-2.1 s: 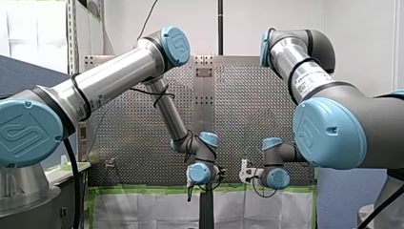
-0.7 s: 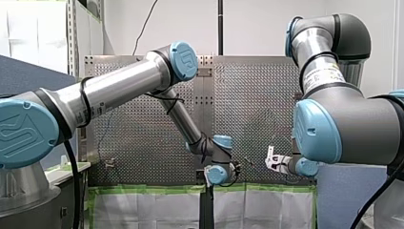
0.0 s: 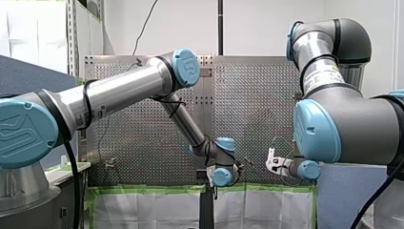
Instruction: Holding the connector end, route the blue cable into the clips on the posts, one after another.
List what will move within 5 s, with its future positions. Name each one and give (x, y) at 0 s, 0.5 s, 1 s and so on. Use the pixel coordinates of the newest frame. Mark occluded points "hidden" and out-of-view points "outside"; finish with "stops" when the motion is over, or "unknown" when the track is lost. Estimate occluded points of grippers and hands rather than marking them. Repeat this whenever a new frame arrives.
robot's left gripper: (240, 166) (242, 168) (243, 168) (244, 166) (246, 165) (245, 169) (247, 165) (248, 167) (247, 166) (251, 166) (251, 166)
robot's right gripper: (277, 167) (279, 164) (284, 162) (286, 159) (284, 159) (282, 159) (282, 158) (282, 160) (282, 162) (284, 163) (286, 162)

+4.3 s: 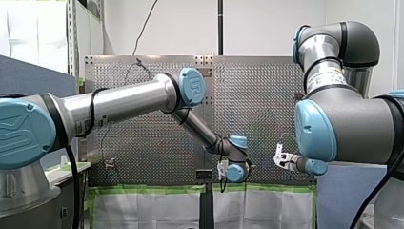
robot's left gripper: (249, 165) (252, 166) (248, 165) (247, 164) (246, 164) (243, 167) (245, 161) (243, 161) (245, 167) (241, 160) (237, 159)
robot's right gripper: (283, 162) (286, 163) (285, 162) (285, 160) (283, 158) (282, 156) (282, 154) (283, 152) (282, 152) (285, 152) (285, 149)

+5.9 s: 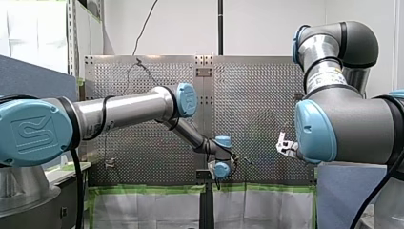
robot's left gripper: (236, 158) (237, 162) (243, 157) (240, 167) (242, 158) (242, 165) (251, 165) (252, 163) (250, 166) stops

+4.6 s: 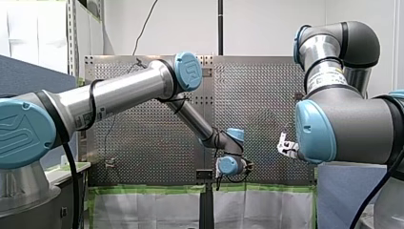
blue cable: (181, 118) (181, 118) (181, 118) (181, 118) (181, 118) (181, 118) (181, 118) (181, 118) (181, 118) (183, 117) (189, 117)
robot's left gripper: (250, 167) (250, 167) (249, 161) (251, 147) (249, 132) (241, 118) (228, 114) (215, 113) (207, 109) (198, 105) (188, 115)
robot's right gripper: (288, 149) (288, 149) (288, 149) (287, 149) (287, 149) (286, 149) (286, 149) (286, 149) (286, 149) (288, 146) (289, 131)

